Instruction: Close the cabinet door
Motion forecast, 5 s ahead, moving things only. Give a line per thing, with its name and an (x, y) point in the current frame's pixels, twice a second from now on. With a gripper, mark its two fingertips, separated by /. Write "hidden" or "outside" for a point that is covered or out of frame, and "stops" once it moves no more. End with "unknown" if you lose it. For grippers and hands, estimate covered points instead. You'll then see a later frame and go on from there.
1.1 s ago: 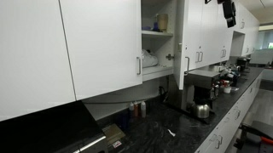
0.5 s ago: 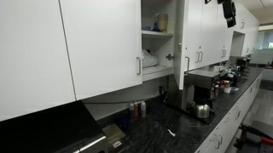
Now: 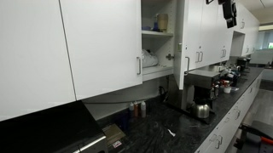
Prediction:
white cabinet door: (180, 41) (180, 41) (180, 41) (180, 41) (179, 43) (169, 41) (165, 40) (162, 39) (160, 39) stops
gripper: (233, 26)/(231, 27) (222, 32)/(214, 32) (205, 33)/(194, 33) (199, 33)/(187, 32) (196, 35)/(183, 33) (185, 37)/(173, 36) (175, 37)/(164, 38) (168, 37)/(157, 40) (163, 39)/(153, 43) (170, 46)/(160, 51) (191, 48)/(184, 53)

